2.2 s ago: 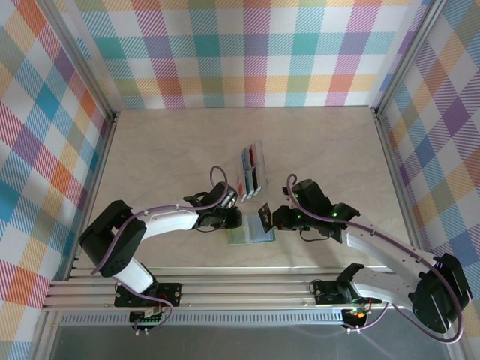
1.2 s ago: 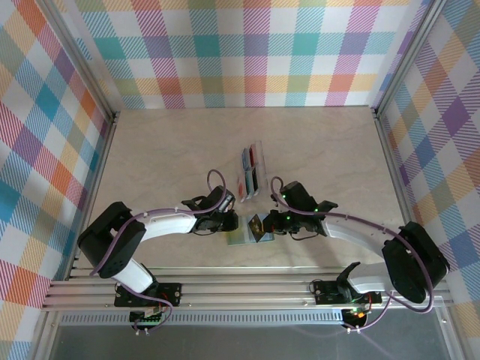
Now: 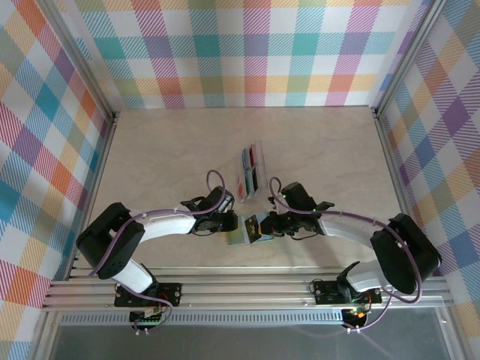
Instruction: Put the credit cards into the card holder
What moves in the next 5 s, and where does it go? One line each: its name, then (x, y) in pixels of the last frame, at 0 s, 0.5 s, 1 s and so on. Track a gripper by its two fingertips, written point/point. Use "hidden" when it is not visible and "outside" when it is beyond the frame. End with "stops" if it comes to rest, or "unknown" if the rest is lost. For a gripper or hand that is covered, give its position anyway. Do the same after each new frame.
black credit card: (253, 229) (253, 232) (252, 231) (249, 228) (246, 228) (242, 229) (241, 229) (238, 231) stops
robot's left gripper: (230, 224)/(234, 224) (229, 225)/(234, 225) (229, 225)/(233, 225) (229, 225)/(233, 225) (229, 225)/(233, 225) (228, 222)/(235, 221) (223, 228)/(223, 228) stops
robot's right gripper: (259, 232)/(259, 232) (261, 235)/(261, 235) (259, 234)/(259, 234) (257, 231)/(257, 231) (253, 231)/(253, 231) (250, 233)/(250, 233) (250, 233)/(250, 233) (246, 234)/(246, 234) (241, 237)/(244, 238) (246, 229)/(255, 228) (252, 221)/(261, 220)

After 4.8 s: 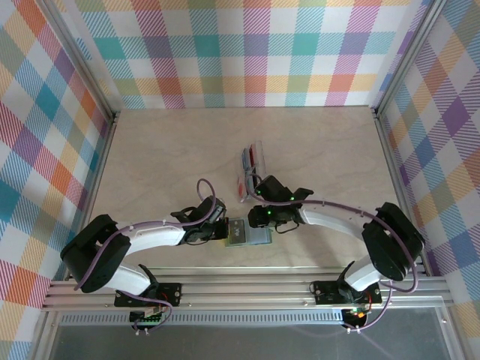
robot's left gripper: (226, 230)/(226, 230) (225, 230)/(226, 230) (225, 230)/(226, 230) (225, 231)/(226, 231) (225, 231)/(226, 230) (225, 231)/(226, 230) (225, 231)/(226, 230) (225, 231)/(225, 231) (224, 231)/(225, 231) (221, 223)/(223, 222) (217, 218)/(223, 216)
robot's right gripper: (252, 222)/(261, 221) (252, 223)/(262, 221) (253, 225)/(261, 223) (254, 226)/(254, 226) (246, 231)/(249, 230) (237, 236)/(251, 232) (236, 238)/(252, 234) (240, 245)/(256, 242) (234, 238)/(250, 235) (222, 237)/(237, 233) (227, 229)/(241, 226)

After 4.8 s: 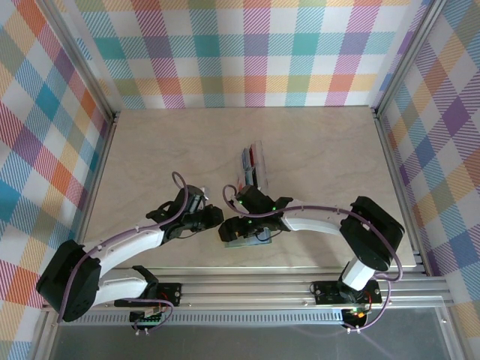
robot's left gripper: (218, 218)/(222, 217) (221, 207)/(229, 204) (237, 190)/(242, 188) (238, 193)/(243, 190) (237, 193)/(242, 190) (238, 192)/(243, 190) (238, 193)/(243, 190) (239, 193)/(243, 191) (239, 193)/(243, 191) (239, 192)/(243, 190) (238, 188)/(243, 186)
robot's right gripper: (221, 237)/(235, 233) (241, 197)/(256, 196) (248, 177)/(262, 176) (246, 175)/(260, 174) (245, 177)/(258, 176) (241, 178)/(254, 177) (242, 177)/(254, 177) (243, 175)/(254, 175) (247, 175)/(254, 175) (252, 175)/(254, 175) (256, 174)/(256, 174)

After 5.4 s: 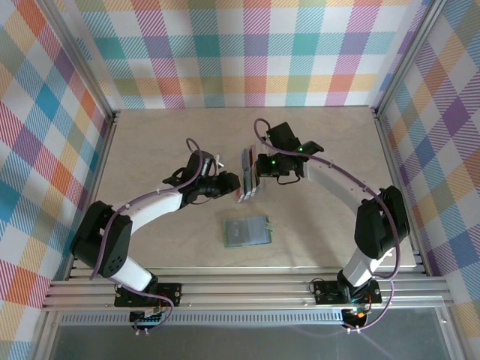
black credit card: (257, 174) (257, 195) (256, 215) (254, 228) (253, 232) (252, 233) (251, 232) (248, 231) stops
robot's left gripper: (235, 186)/(240, 184) (222, 195)/(228, 193) (223, 212)/(229, 211) (220, 224)/(225, 223) stops
robot's right gripper: (258, 170)/(258, 170) (269, 172)/(269, 172) (267, 209)/(267, 209) (258, 224)/(258, 224) (258, 227)/(258, 227) (258, 228)/(258, 228) (256, 227)/(256, 227) (254, 225)/(254, 225) (250, 226)/(250, 226) stops

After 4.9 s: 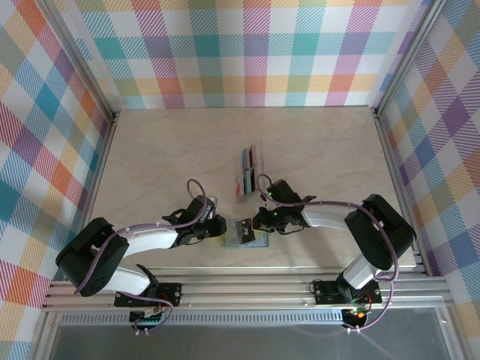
robot's right gripper: (252, 228)/(252, 228) (250, 229)/(250, 229) (244, 232)/(244, 232) (240, 234)/(240, 234) (243, 229)/(254, 229) (253, 228)/(265, 227) (251, 225)/(263, 223) (256, 228)/(259, 228) (249, 224)/(249, 224) (249, 222)/(256, 221) (259, 228)/(267, 227)

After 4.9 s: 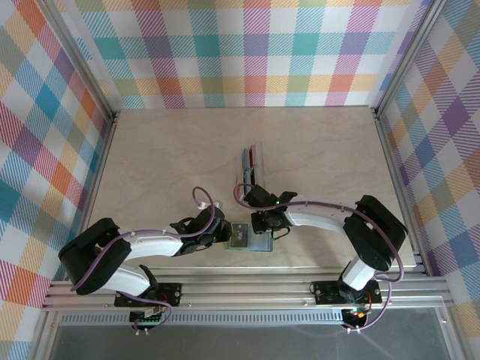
robot's right gripper: (258, 227)/(266, 225) (263, 228)/(264, 228) (261, 227)/(261, 227) (250, 224)/(250, 224) (251, 223)/(262, 220) (256, 225)/(267, 222) (257, 229)/(263, 228) (253, 229)/(258, 228) (258, 230)/(265, 228) (255, 230)/(256, 229) (244, 233)/(244, 233)

